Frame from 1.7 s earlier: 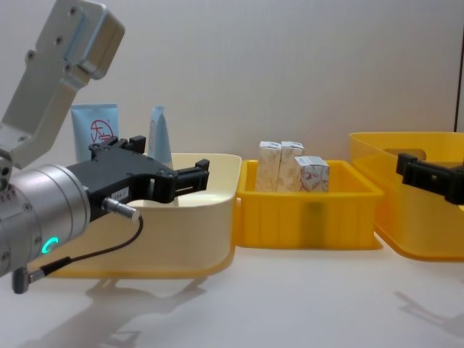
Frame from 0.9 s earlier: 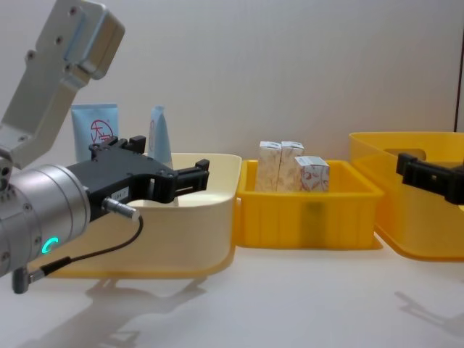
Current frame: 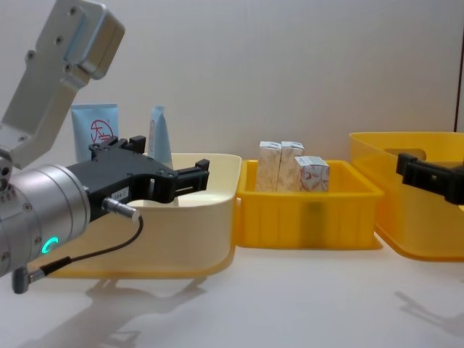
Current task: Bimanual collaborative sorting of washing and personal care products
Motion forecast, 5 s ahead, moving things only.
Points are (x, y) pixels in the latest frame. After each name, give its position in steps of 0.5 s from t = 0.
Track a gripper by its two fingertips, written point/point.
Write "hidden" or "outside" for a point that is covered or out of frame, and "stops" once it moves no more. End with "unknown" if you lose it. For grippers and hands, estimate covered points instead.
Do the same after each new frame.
right gripper: (400, 163)/(463, 164) (376, 146)/(439, 144) (352, 128)/(413, 125) (326, 121)/(386, 118) (299, 122)/(357, 120) (284, 134)/(342, 135) (278, 152)/(336, 153) (276, 165)/(335, 167) (275, 169)/(329, 170) (284, 171)/(319, 170) (285, 171)/(317, 170)

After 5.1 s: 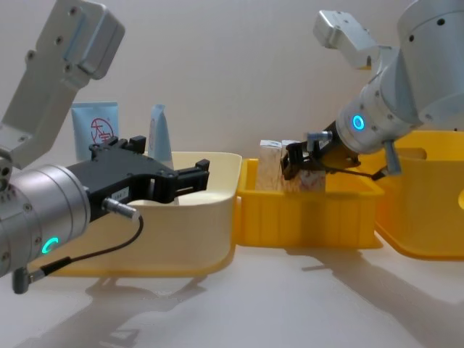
red-patterned tissue pack: (307, 195) (302, 147) (308, 91) (350, 30) (408, 7) (425, 34) (415, 75) (421, 93) hidden hidden hidden
right gripper: (285, 170)/(317, 170) (284, 120)/(315, 119) (293, 62)/(324, 61) (308, 21)/(339, 21) outside (417, 15)/(447, 15) (404, 49)/(434, 49) (408, 67)/(440, 67) (406, 65)/(463, 68) stops

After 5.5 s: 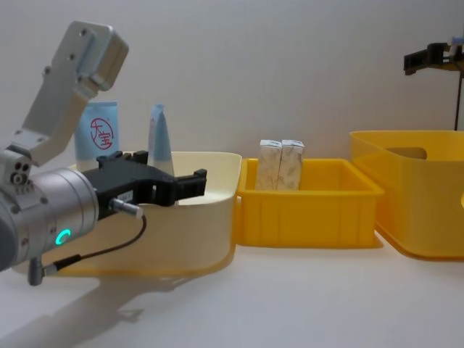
left gripper: (142, 157)/(202, 177) (141, 156)/(199, 173) (139, 155)/(196, 170) (144, 152)/(199, 166) (147, 157)/(199, 173) (150, 162)/(194, 176) (154, 167)/(187, 178) (160, 169)/(181, 176) stops

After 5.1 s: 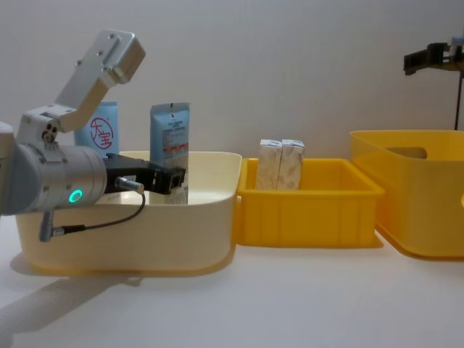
blue and white cleanser tube: (169, 172) (169, 172) (170, 169) (173, 157) (178, 132) (190, 59) (207, 8) (215, 4) (223, 1) (216, 0) (207, 0)
left gripper: (160, 169)/(181, 176) (160, 169)/(181, 176) (160, 166)/(182, 173) (163, 153)/(186, 160) (168, 128)/(191, 134) (181, 56)/(202, 61) (196, 0)/(218, 3) outside outside outside outside
right gripper: (406, 65)/(463, 68) (406, 65)/(463, 68) (406, 65)/(463, 68) (406, 65)/(463, 68) (406, 65)/(463, 68) (404, 61)/(462, 64) (389, 43)/(445, 44) (357, 25)/(404, 24) (324, 7)/(363, 4) (296, 13)/(332, 5) (270, 28)/(303, 15)

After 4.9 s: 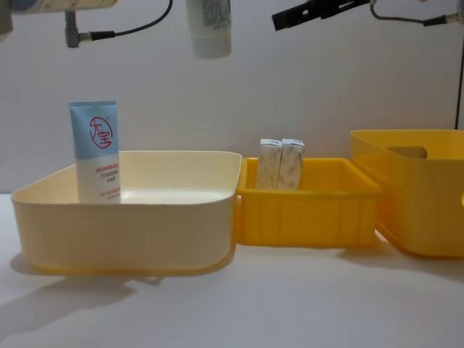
blue and white cleanser tube: (207, 0) (204, 0) (203, 0) (204, 0) (199, 4) (195, 6) (198, 2) (202, 1) (206, 0) (212, 0) (213, 0)
right gripper: (275, 22)/(309, 11) (260, 48)/(288, 31) (252, 53)/(278, 30) (242, 59)/(266, 29) (232, 61)/(257, 28) (223, 58)/(252, 27) (213, 58)/(245, 30) (202, 53)/(238, 28) (192, 57)/(229, 34) (182, 61)/(220, 38) (178, 63)/(216, 41)

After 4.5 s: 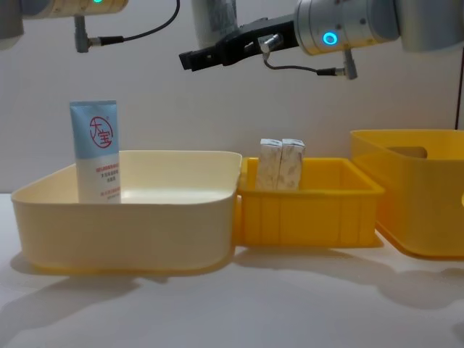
blue and white cleanser tube: (212, 0) (213, 0) (213, 0) (213, 0) (212, 0) (211, 0) (220, 0) (263, 0) (325, 0) (373, 0) (409, 0)
left gripper: outside outside outside (205, 0)/(228, 0) (200, 0)/(235, 0) (196, 0)/(241, 0) (192, 0)/(247, 0) stops
right gripper: (182, 61)/(220, 38) (178, 63)/(216, 41) (179, 62)/(208, 44) (180, 61)/(202, 47) (180, 61)/(201, 47) (179, 61)/(201, 47) (188, 56)/(210, 42) (231, 42)/(253, 30) (293, 32)/(316, 22) (342, 40)/(367, 30) (382, 58)/(407, 48)

